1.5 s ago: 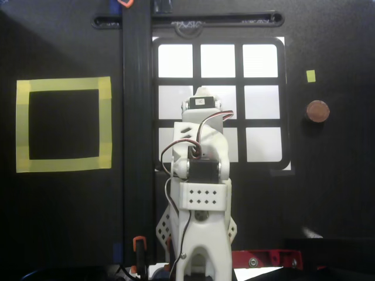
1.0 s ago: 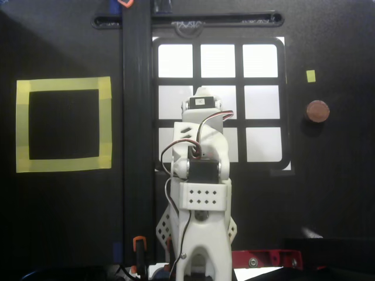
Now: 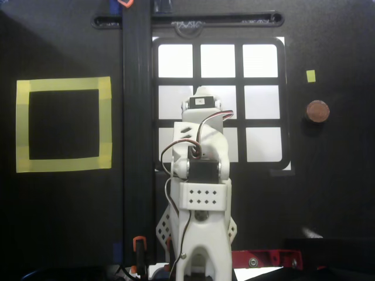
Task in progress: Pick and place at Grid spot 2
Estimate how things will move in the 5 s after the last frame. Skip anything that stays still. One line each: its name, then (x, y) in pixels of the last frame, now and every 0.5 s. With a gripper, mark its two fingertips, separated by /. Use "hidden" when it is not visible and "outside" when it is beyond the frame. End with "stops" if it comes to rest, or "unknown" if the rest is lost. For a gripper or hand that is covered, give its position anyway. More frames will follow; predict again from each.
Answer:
white robot gripper: (202, 88)/(204, 87) (211, 75)/(215, 74) (221, 61)/(225, 62) (239, 63)/(243, 65) (301, 87)/(307, 92) (310, 91)/(325, 105) (305, 93)/(330, 114) (298, 100)/(327, 120) (293, 100)/(322, 119) (288, 90)/(313, 106) (283, 81)/(303, 94)

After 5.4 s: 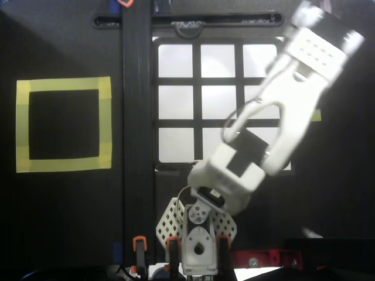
white robot gripper: (279, 73)/(296, 84) (234, 65)/(253, 70) (214, 60)/(233, 63) (210, 60)/(229, 63) (208, 60)/(228, 63) (207, 56)/(230, 61) (208, 54)/(233, 59) (206, 56)/(225, 59) (204, 68)/(212, 68) (199, 80)/(204, 79) (197, 86)/(201, 85)

